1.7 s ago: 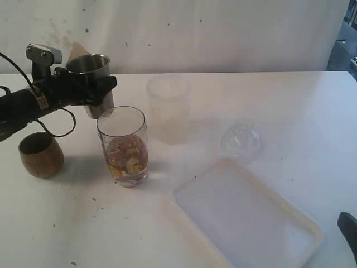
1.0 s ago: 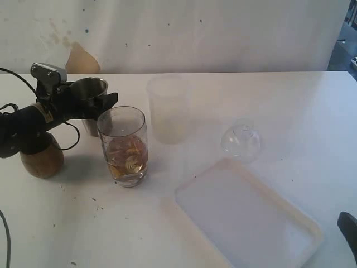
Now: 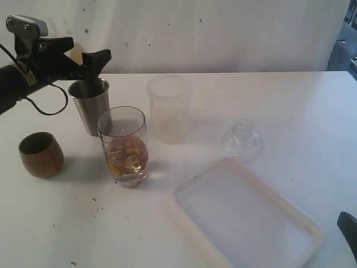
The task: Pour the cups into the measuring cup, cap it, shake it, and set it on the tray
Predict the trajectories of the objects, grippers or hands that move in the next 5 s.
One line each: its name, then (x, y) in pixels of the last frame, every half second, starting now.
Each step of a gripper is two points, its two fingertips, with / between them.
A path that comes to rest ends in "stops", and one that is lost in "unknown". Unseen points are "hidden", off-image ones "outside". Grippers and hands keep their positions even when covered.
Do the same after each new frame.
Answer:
robot's left gripper: (82, 38)/(117, 49) outside outside outside outside outside outside outside outside outside outside

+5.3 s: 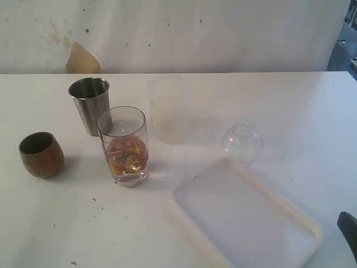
clear dome lid: (241, 140) (241, 140) (241, 140) (241, 140) (241, 140) (241, 140) (241, 140) (241, 140) (244, 142) (244, 142) (244, 107)
robot's right gripper: (341, 218)/outside (341, 218)/outside (341, 218)/outside outside outside (256, 114)/(309, 102) (236, 127)/(280, 117) (230, 129)/(273, 122) (238, 128)/(257, 125) (238, 128)/(257, 125) (237, 96)/(257, 93)

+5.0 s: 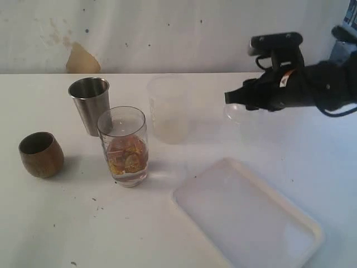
clear dome lid: (244, 107) (177, 103) (122, 101) (117, 109) (119, 109) (121, 109) (123, 111) (123, 115) (121, 112) (120, 109) (120, 109)
robot's right gripper: (237, 96)/(257, 93) (168, 70)/(191, 64) (107, 86)/(131, 79) (105, 91)/(128, 83) (106, 86)/(129, 77) (111, 93)/(133, 82) (109, 95)/(130, 85) (111, 101)/(131, 89) (110, 104)/(129, 92) (102, 112)/(142, 84) (127, 126)/(169, 100)

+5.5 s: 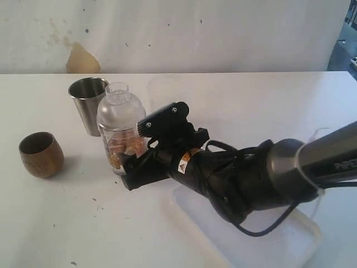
clear measuring shaker cup: (124, 142) (119, 142) (114, 142) (113, 142) (137, 51) (172, 51) (208, 50) (237, 49) (236, 48) (234, 43) (232, 39)
clear dome lid: (120, 109) (114, 108) (109, 107) (108, 108) (122, 6) (150, 20) (179, 34) (202, 46) (199, 47) (197, 50) (195, 52)
robot's right gripper: (122, 158)/(162, 134) (106, 155)/(144, 130) (89, 150)/(127, 124) (90, 150)/(124, 126) (121, 48)/(162, 20) (221, 64)/(252, 36) (219, 63)/(235, 26) (223, 67)/(230, 28) (221, 68)/(225, 31) (223, 60)/(221, 24) (224, 59)/(217, 24)

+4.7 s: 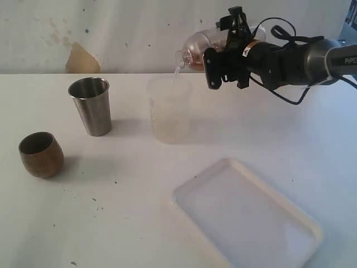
clear measuring shaker cup: (233, 41) (231, 39) (230, 34) (228, 30) (227, 28) (226, 27) (225, 29) (220, 23) (221, 28) stops
clear dome lid: (196, 52) (195, 52) (194, 51) (193, 50) (192, 47) (191, 48) (190, 52) (185, 47) (187, 53) (188, 54) (190, 56)
robot's right gripper: (224, 59)/(220, 24) (223, 57)/(217, 22) (224, 51)/(215, 17) (224, 50)/(213, 17) (224, 45)/(213, 12) (223, 44)/(211, 12) (221, 47)/(208, 16) (218, 41)/(204, 9) (219, 47)/(205, 15) (220, 46)/(204, 15) (221, 44)/(202, 16)

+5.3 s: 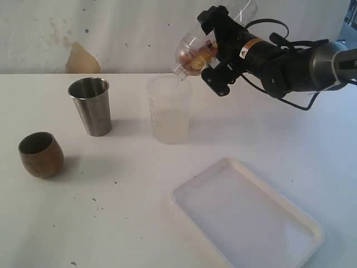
clear measuring shaker cup: (222, 27) (221, 26) (219, 24) (211, 19) (203, 18) (201, 13) (202, 18) (205, 22) (210, 13) (212, 14) (213, 14)
clear dome lid: (191, 56) (190, 56) (190, 55) (183, 51) (176, 50) (175, 46) (177, 51) (179, 55) (182, 47) stops
robot's right gripper: (222, 43)/(202, 16) (222, 41)/(201, 16) (220, 37)/(199, 12) (212, 28)/(188, 5) (204, 29)/(180, 7) (205, 24)/(181, 0) (205, 23)/outside (210, 44)/(185, 21) (214, 43)/(190, 19) (215, 35)/(193, 7) (216, 31)/(194, 2)

